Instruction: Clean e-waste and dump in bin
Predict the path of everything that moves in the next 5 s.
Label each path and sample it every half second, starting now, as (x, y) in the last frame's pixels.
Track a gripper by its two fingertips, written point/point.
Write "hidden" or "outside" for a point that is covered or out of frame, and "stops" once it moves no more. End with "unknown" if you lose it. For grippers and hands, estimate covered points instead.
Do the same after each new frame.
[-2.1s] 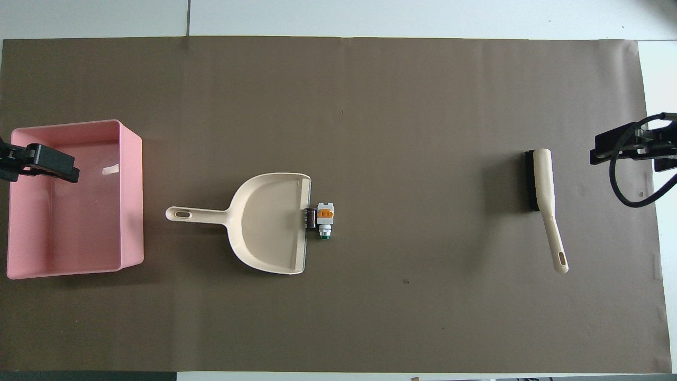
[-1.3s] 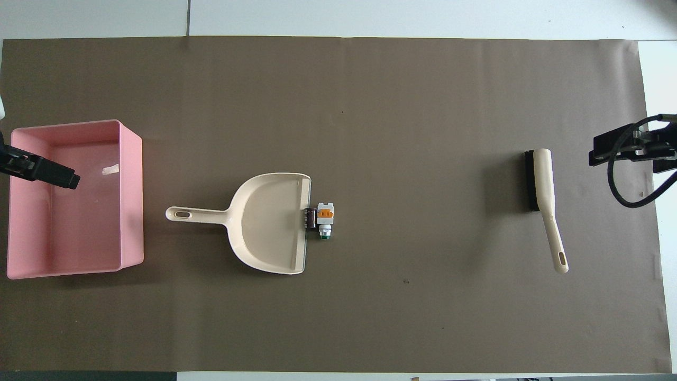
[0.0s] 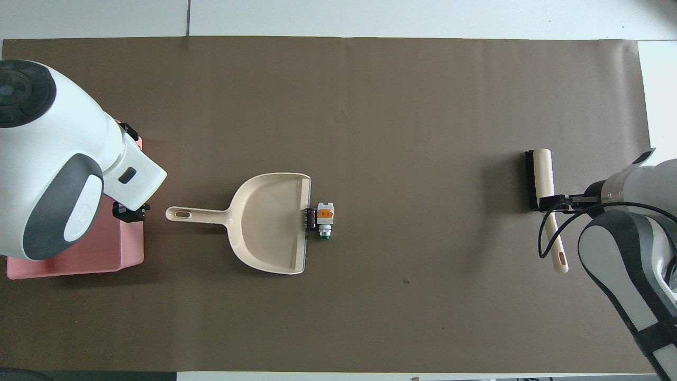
beige dustpan: (256, 222) (256, 222) (256, 222) (256, 222) (255, 222) (247, 215) (238, 213) stops
beige hand brush with black bristles: (546, 203) (546, 203) (546, 203) (544, 202) (534, 196) (468, 208) (396, 232) (349, 245) (296, 254) (262, 262) (278, 263)
dark cylindrical capacitor: (311, 218) (311, 218) (311, 218) (311, 218) (311, 218) (307, 217) (305, 217) (299, 218) (274, 221) hidden (251, 215)
grey push-button switch with orange and green parts: (326, 220) (326, 220) (326, 220) (326, 220) (326, 220) (326, 220) (326, 220) (318, 220) (281, 226) hidden (261, 222)
robot's left gripper: (138, 204)/(134, 158) (184, 216)/(185, 177) (202, 228)/(203, 192) (209, 233)/(210, 203) (211, 226)/(211, 212) (200, 219)/(200, 205) (187, 216)/(188, 202) (184, 220)/(185, 206) (184, 222)/(185, 208) (184, 223)/(185, 209) (188, 218)/(189, 204)
robot's right gripper: (584, 207)/(542, 206) (577, 222)/(537, 221) (570, 228)/(534, 227) (551, 229)/(540, 229) (543, 223)/(531, 223) (475, 233)/(463, 233) (400, 255)/(389, 255) (358, 268)/(348, 269) (300, 277)/(289, 277) (257, 284)/(246, 283) (265, 292)/(253, 291)

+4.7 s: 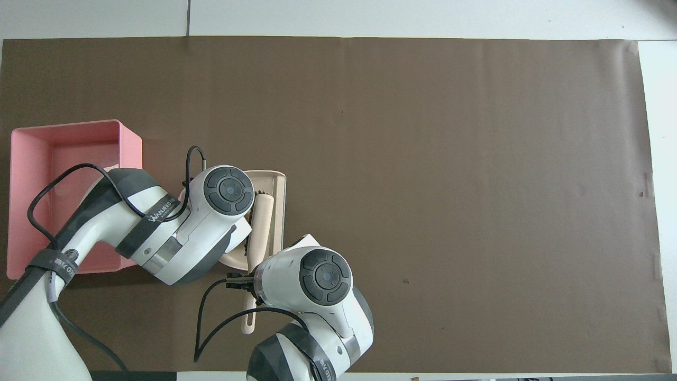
beige dustpan: (233, 219) (238, 212) (232, 199) (154, 169) (68, 167) (17, 170) (11, 181) (4, 190) (2, 191) (52, 190) (151, 198)
beige hand brush with black bristles: (256, 260) (300, 264) (425, 225) (542, 200) (556, 198) (562, 199) stops
dark cylindrical capacitor: hidden (251, 214) (239, 200) (144, 166) (51, 164) (15, 168) (71, 184) (104, 192) (104, 192) hidden hidden
grey push-button switch with orange and green parts: hidden (261, 222) (257, 208) (176, 179) (84, 177) (38, 182) (78, 204) (107, 215) (107, 215) hidden hidden
robot's left gripper: (184, 221)/(185, 207) (194, 216)/(194, 203) (185, 203)/(186, 189) (95, 176)/(96, 160) outside outside outside outside outside outside (94, 198)/(97, 181)
robot's right gripper: (255, 284)/(243, 283) (301, 291)/(288, 291) (433, 250)/(420, 248) (553, 231)/(541, 232) (574, 223)/(563, 224) (571, 226)/(560, 226) (587, 219)/(558, 222) (631, 168)/(582, 171) (655, 167)/(596, 156) outside/(631, 154) outside/(627, 154)

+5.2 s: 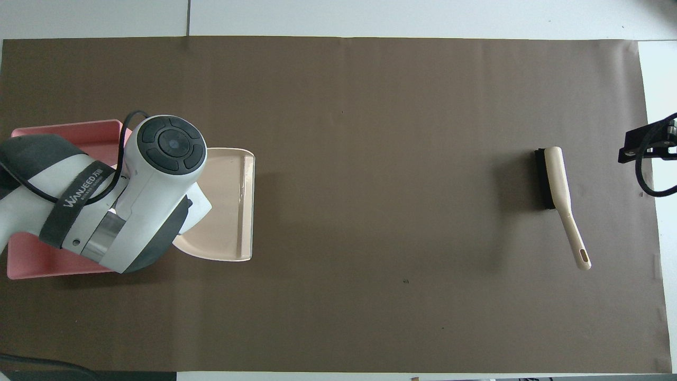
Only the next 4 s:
beige dustpan: (195, 202) (240, 218) (252, 222) stops
robot's left gripper: (137, 205)/(138, 189) (189, 217)/(192, 202) (206, 219)/(208, 205) (196, 227)/(194, 191) (150, 218)/(128, 182) (99, 194)/(57, 173) (67, 170)/(14, 167) (59, 185)/(2, 186) (53, 185)/outside
robot's right gripper: outside/(625, 155) outside/(624, 156) (673, 170)/(611, 159) (656, 170)/(595, 157) (658, 172)/(597, 160) (665, 171)/(601, 161) stops

